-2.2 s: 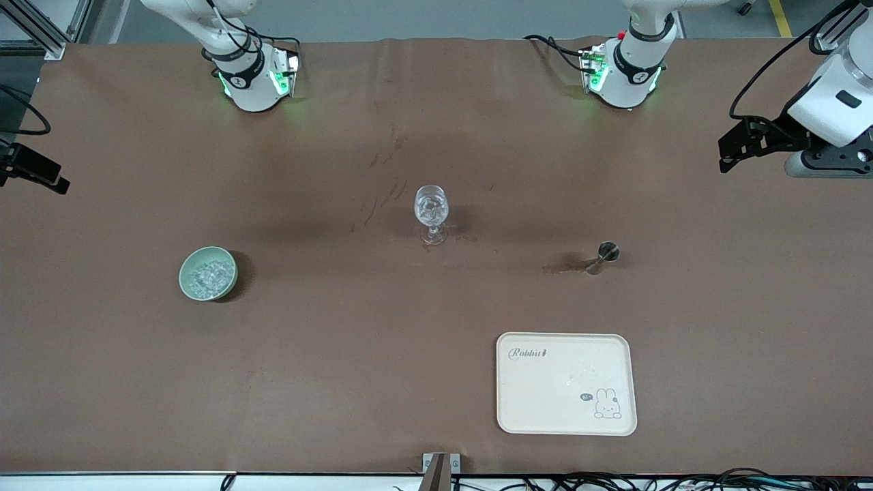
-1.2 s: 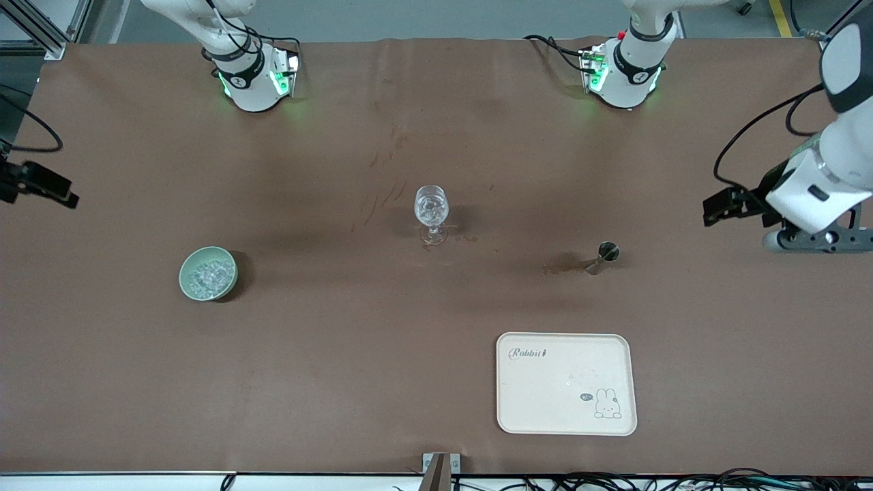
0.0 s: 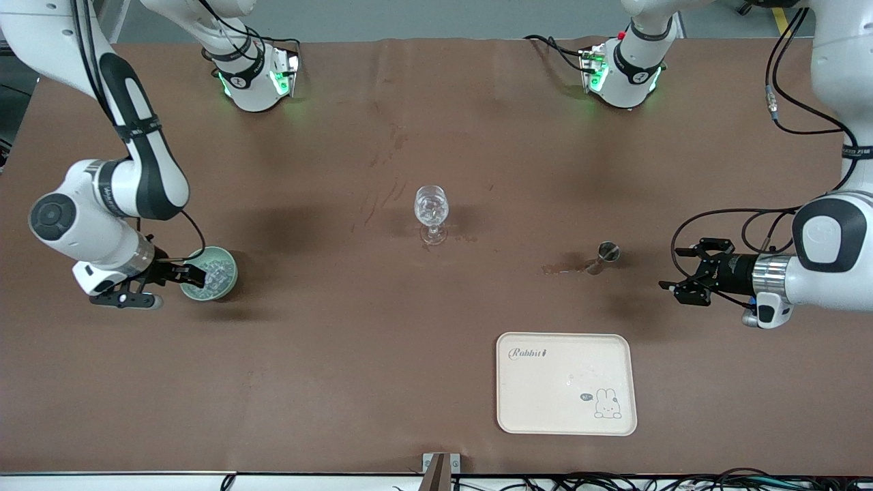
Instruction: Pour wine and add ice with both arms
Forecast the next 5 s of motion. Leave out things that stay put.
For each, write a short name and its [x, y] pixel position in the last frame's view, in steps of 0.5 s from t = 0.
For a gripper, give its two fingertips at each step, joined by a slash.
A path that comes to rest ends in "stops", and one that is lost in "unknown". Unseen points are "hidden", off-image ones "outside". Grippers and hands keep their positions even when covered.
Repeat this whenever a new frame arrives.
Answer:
steel jigger: [604, 256] [604, 256] [604, 256] [604, 256] [604, 256] [604, 256] [604, 257] [602, 258] [596, 261] [568, 256] [516, 228]
robot's left gripper: [661, 283]/[675, 253] [636, 285]/[643, 258] [613, 277]/[620, 252] [603, 273]/[608, 252] [599, 272]/[604, 254] [596, 270]/[600, 254] [595, 268]/[598, 254] [594, 265]/[597, 256] [587, 268]/[589, 261] [563, 264]/[566, 256] [507, 237]/[511, 228]
robot's right gripper: [164, 282]/[200, 284] [183, 282]/[206, 284] [188, 279]/[210, 280] [194, 279]/[214, 280] [196, 278]/[215, 279] [200, 277]/[214, 279] [202, 276]/[211, 276] [177, 278]/[186, 279] [98, 269]/[109, 270] [47, 207]/[60, 208] [37, 178]/[51, 179]

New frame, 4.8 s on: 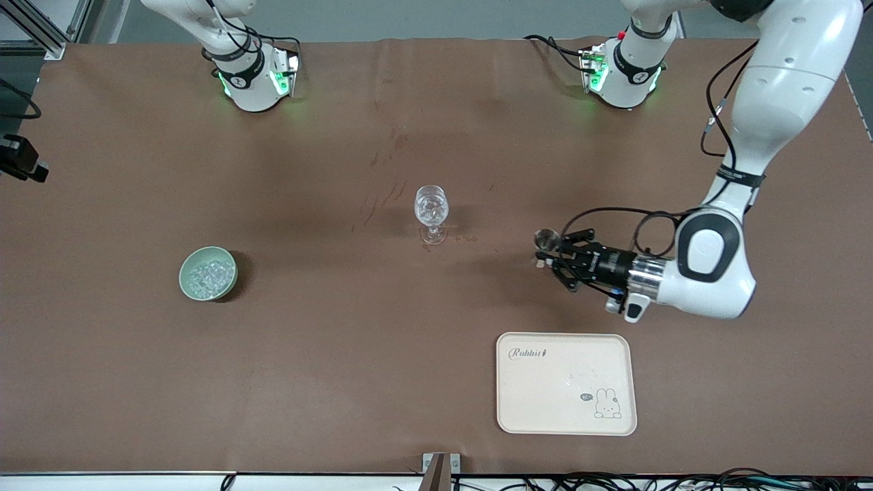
steel jigger: [544, 245] [480, 207] [444, 193] [435, 190] [436, 192] [440, 196] [444, 200] [471, 229] [521, 285] [571, 340] [596, 361]
robot's left gripper: [535, 253]/[538, 244] [483, 219]/[487, 211] [459, 208]/[462, 199] [453, 202]/[455, 193] [456, 203]/[458, 194] [455, 203]/[457, 194] [447, 201]/[449, 192] [486, 246]/[487, 235] [549, 318]/[548, 308] [574, 354]/[572, 345] [585, 370]/[582, 361]
robot's right gripper: [31, 175]/[45, 177] [38, 179]/[52, 181] [36, 179]/[50, 181] [36, 179]/[50, 181] [36, 179]/[49, 181] [36, 179]/[49, 181] [36, 179]/[49, 181] [89, 178]/[102, 179] [264, 171]/[276, 174] [370, 191]/[380, 195] [409, 196]/[418, 200]

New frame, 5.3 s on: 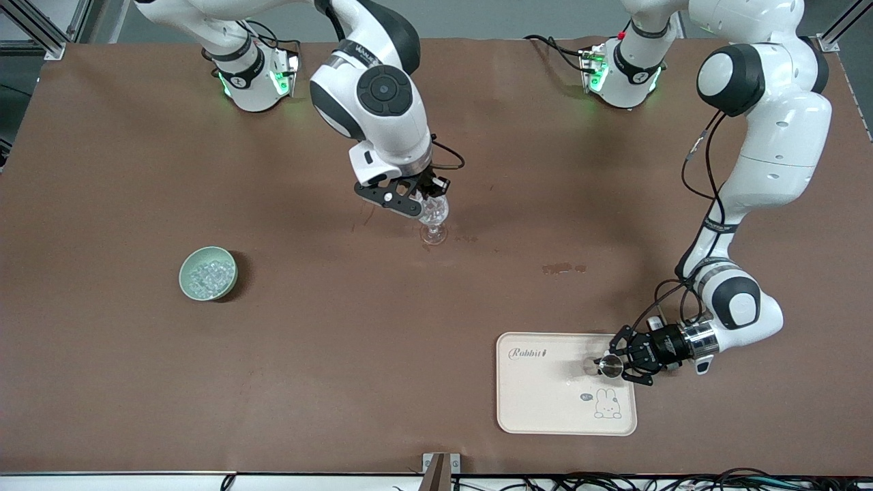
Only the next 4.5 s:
robot's left gripper: [599, 372]/[595, 364] [596, 374]/[591, 359] [626, 379]/[616, 340] [660, 351]/[672, 317] [691, 315]/[727, 299] [718, 257]/[772, 252] [720, 208]/[782, 205] [731, 169]/[793, 166] [726, 153]/[786, 150] [726, 152]/[784, 151]
robot's right gripper: [416, 191]/[425, 195] [422, 188]/[431, 192] [423, 189]/[432, 192] [421, 188]/[438, 195] [397, 193]/[434, 209] [249, 213]/[298, 232] [73, 208]/[132, 221] outside/[45, 200] outside/[57, 195] outside/[58, 194]

